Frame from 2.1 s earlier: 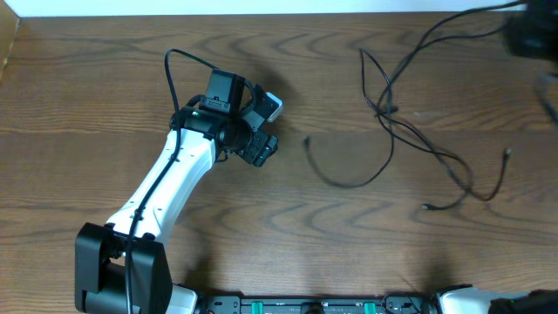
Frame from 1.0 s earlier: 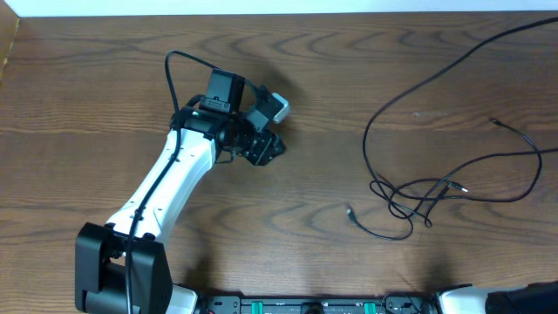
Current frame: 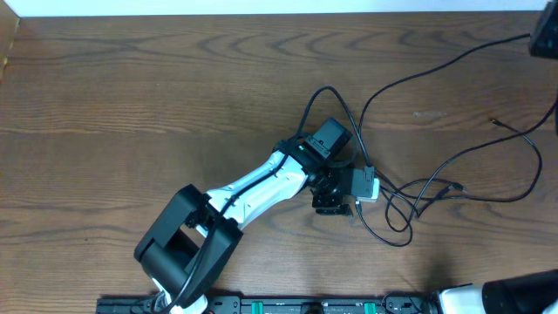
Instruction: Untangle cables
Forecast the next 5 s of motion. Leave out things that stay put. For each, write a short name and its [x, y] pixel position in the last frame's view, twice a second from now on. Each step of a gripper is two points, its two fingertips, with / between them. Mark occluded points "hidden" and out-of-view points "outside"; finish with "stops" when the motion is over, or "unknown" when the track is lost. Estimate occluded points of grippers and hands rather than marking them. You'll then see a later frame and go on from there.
black USB cable with silver plug: [446, 141] [446, 141] [444, 148] [416, 151] [355, 136] [330, 114] [324, 93] [278, 88] [276, 73] [287, 74] [305, 104]
long black cable: [462, 181] [462, 181] [461, 181] [442, 167] [398, 136] [358, 137] [340, 166] stops
robot's left gripper: [357, 188]/[353, 216] [369, 163]/[365, 192] [379, 162]/[379, 164] [364, 147]/[364, 148] [288, 61]/[289, 63] [343, 71]/[344, 73] [318, 6]/[319, 9] outside outside outside [252, 54]/[280, 80]
robot's right gripper: outside outside outside outside [539, 29]/outside [517, 35]/outside [505, 37]/outside [495, 43]/outside [417, 99]/[470, 99] [354, 131]/[402, 117] [355, 133]/[403, 118]

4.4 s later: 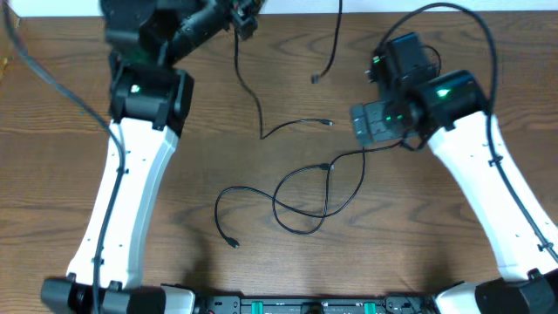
black USB cable with silver plug: [283, 68] [302, 98] [320, 128] [327, 141] [327, 141] [327, 141] [327, 141] [329, 141] [331, 141] stops
robot's left gripper: outside [259, 40]/[287, 67] [233, 76]/[263, 100] [230, 107]/[257, 128] stops
robot's right gripper: [360, 128]/[408, 116] [355, 133]/[403, 118] [341, 130]/[386, 115] [330, 147]/[368, 135] [322, 149]/[358, 138] [319, 140]/[351, 130] [322, 133]/[349, 126] [331, 127]/[331, 126] [334, 133]/[334, 133] [381, 26]/[381, 26] [378, 93]/[409, 90]

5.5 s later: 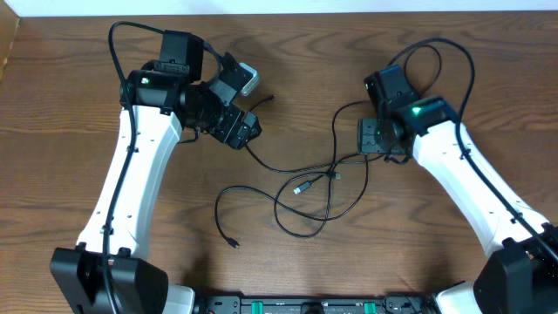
black USB cable with silver plug: [335, 141] [335, 141] [335, 141] [335, 142] [333, 143] [327, 147] [324, 148] [325, 148] [325, 147] [345, 139] [389, 121]
robot's right gripper: [364, 141]/[393, 142] [360, 155]/[387, 159] [359, 146]/[384, 155] [367, 146]/[386, 154] [375, 155]/[375, 155] [363, 150]/[386, 160] [368, 146]/[386, 153] [378, 148]/[382, 149] [380, 148]/[380, 148] [389, 117]/[389, 117] [450, 77]/[450, 77]

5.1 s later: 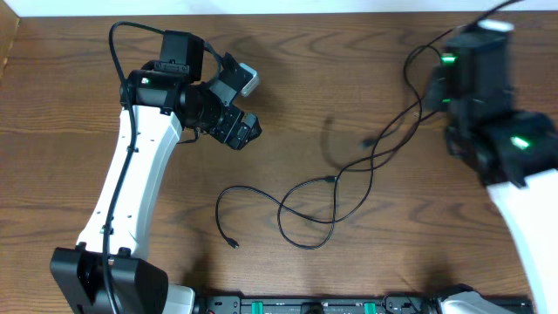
black USB cable with silver plug: [397, 118] [465, 158] [534, 198] [544, 192] [549, 185] [548, 182] [547, 186] [545, 195] stops
robot's left gripper: [230, 110]/[258, 132] [230, 111]/[258, 133] [229, 113]/[258, 134] [229, 114]/[257, 135] [229, 114]/[257, 135] [229, 114]/[257, 136] [229, 114]/[258, 136] [229, 114]/[258, 135] [229, 112]/[257, 133] [208, 91]/[239, 114] [204, 91]/[237, 114]
robot's right gripper: [468, 69]/[468, 69] outside outside outside outside outside outside outside [433, 98]/[487, 107] [372, 129]/[414, 147] [345, 138]/[371, 171]

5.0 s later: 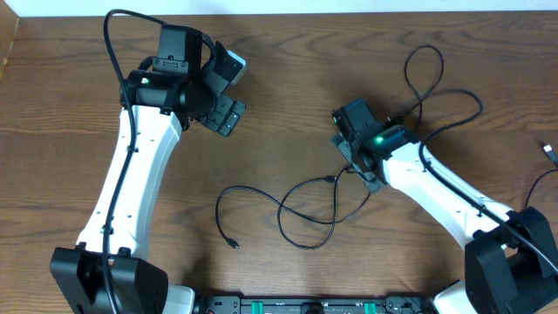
long black cable: [344, 173] [344, 173] [344, 173] [343, 172] [337, 171] [353, 162] [436, 140] [519, 167] [547, 171] [546, 184] [533, 205]
robot's left gripper: [204, 91]/[237, 114] [207, 92]/[239, 115] [207, 94]/[239, 118] [207, 95]/[239, 118] [207, 95]/[239, 119] [207, 96]/[239, 119] [207, 98]/[239, 122] [206, 103]/[239, 126] stops
robot's right gripper: [347, 141]/[372, 174] [363, 147]/[389, 180] [358, 148]/[386, 180] [348, 158]/[376, 187] [357, 170]/[357, 170] [378, 148]/[378, 148] [510, 68]/[510, 68] outside outside outside outside

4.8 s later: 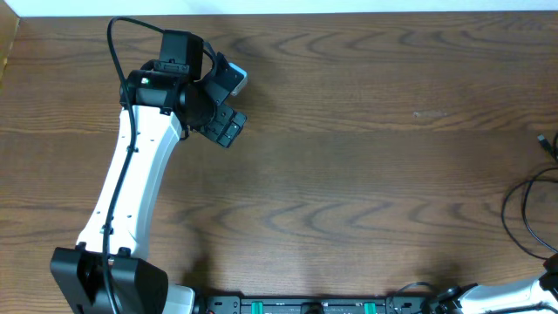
robot's left gripper: [206, 106]/[238, 129] [206, 106]/[238, 129] [206, 98]/[239, 121] [183, 61]/[228, 78] [108, 115]/[175, 121] [93, 205]/[158, 199] [102, 214]/[165, 208] [110, 227]/[170, 223] [113, 232]/[171, 228] [116, 241]/[173, 239] [116, 241]/[173, 239]
robot's right gripper: outside outside outside [432, 38]/[486, 46] [430, 121]/[490, 135] [456, 171]/[519, 184] [456, 171]/[519, 184] [457, 171]/[520, 184] [457, 171]/[520, 184] [463, 169]/[527, 185] [538, 140]/outside

